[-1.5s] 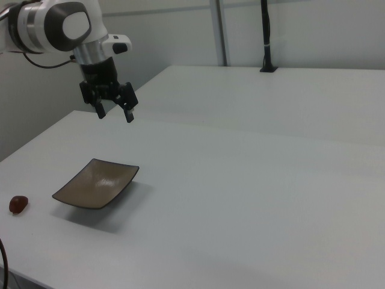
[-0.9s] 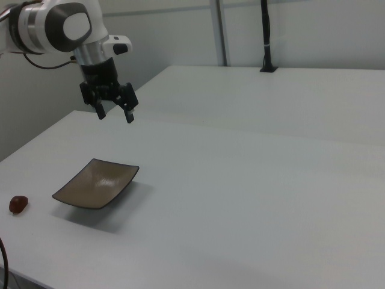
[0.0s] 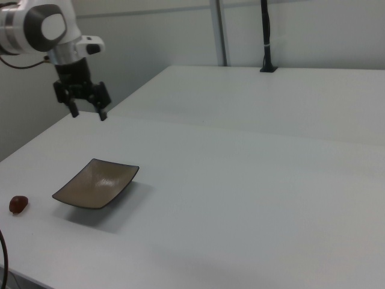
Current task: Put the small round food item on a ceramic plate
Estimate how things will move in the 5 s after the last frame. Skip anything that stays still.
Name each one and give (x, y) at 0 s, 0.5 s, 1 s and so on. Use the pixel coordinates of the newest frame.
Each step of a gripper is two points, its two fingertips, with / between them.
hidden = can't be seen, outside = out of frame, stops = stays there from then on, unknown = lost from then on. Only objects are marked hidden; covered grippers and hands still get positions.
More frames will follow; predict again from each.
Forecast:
small round reddish-brown food item: (19, 204) (19, 204) (19, 204) (19, 204) (19, 204) (19, 204) (19, 204) (19, 204) (19, 202) (27, 183) (35, 164)
gripper: (104, 120)/(79, 117) (58, 124)/(34, 122) (24, 147)/outside (20, 170)/outside (16, 190)/outside (21, 199)/outside (25, 205)/(3, 200) (24, 208)/(6, 204) (21, 208)/(13, 206) (20, 202)/(13, 201) (20, 174)/(14, 173)

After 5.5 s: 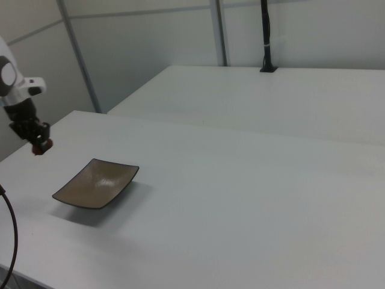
small round reddish-brown food item: (42, 146) (66, 154) (87, 163) (93, 179) (97, 185) (100, 186) stops
gripper: (45, 150)/(39, 149) (80, 149)/(73, 149) (91, 169)/(84, 168) (98, 187)/(91, 186) (102, 189)/(95, 188) (109, 188)/(90, 185) (110, 177)/(88, 174) (113, 146)/(90, 142) (121, 120)/(99, 114) (145, 123)/(122, 116) (131, 119)/(105, 114)

